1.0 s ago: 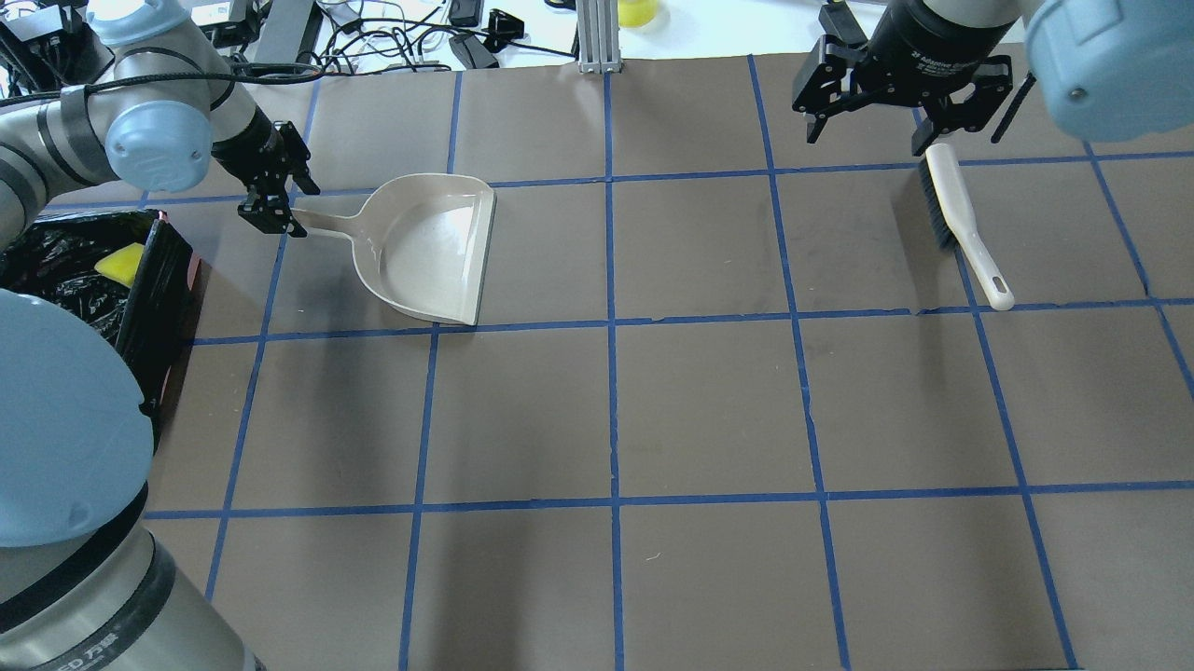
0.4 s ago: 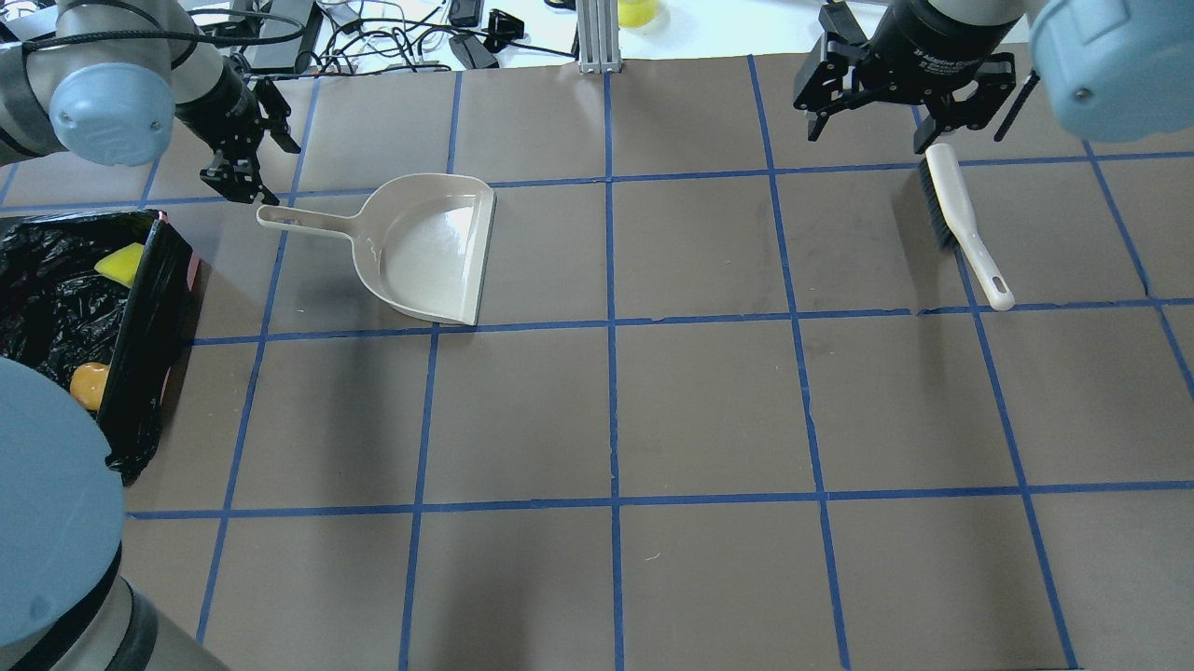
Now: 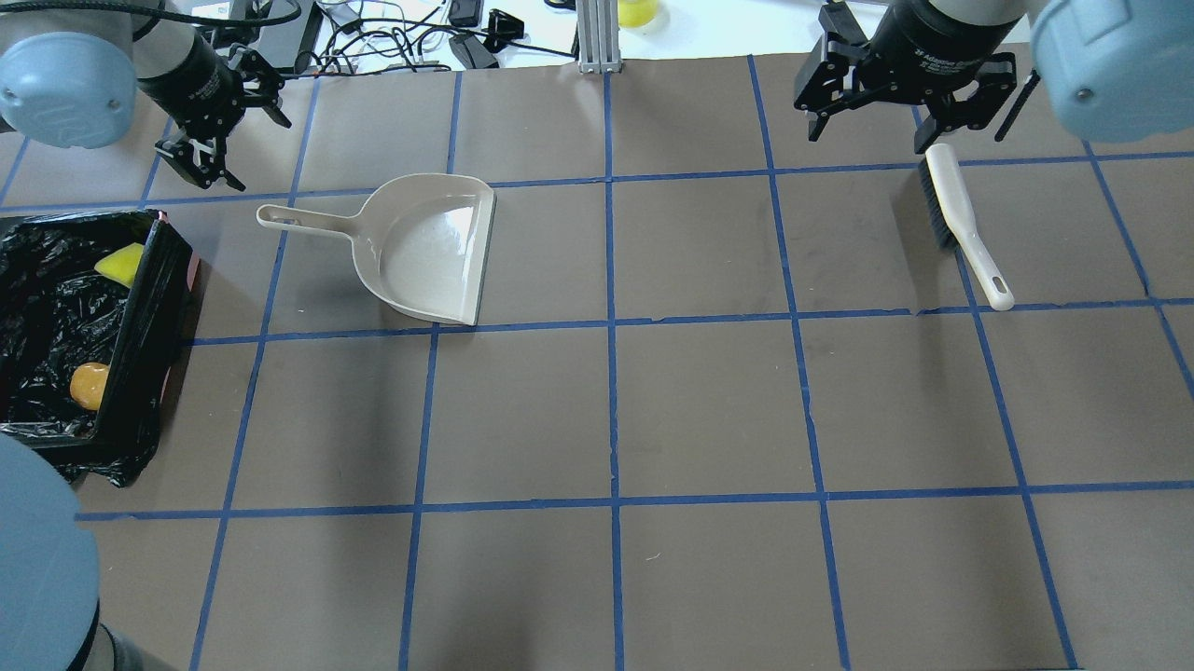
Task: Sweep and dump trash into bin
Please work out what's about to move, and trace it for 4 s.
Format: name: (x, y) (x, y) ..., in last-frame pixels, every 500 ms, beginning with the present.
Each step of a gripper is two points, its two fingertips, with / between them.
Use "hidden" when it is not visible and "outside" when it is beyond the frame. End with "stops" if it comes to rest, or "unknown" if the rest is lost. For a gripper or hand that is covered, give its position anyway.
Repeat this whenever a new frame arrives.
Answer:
robot's left gripper: (243, 187)/(284, 131) (271, 192)/(331, 139) (278, 205)/(351, 161) (223, 208)/(312, 190) (206, 220)/(299, 208) (223, 246)/(313, 234) (236, 248)/(325, 235) (237, 222)/(326, 210) (254, 206)/(347, 197)

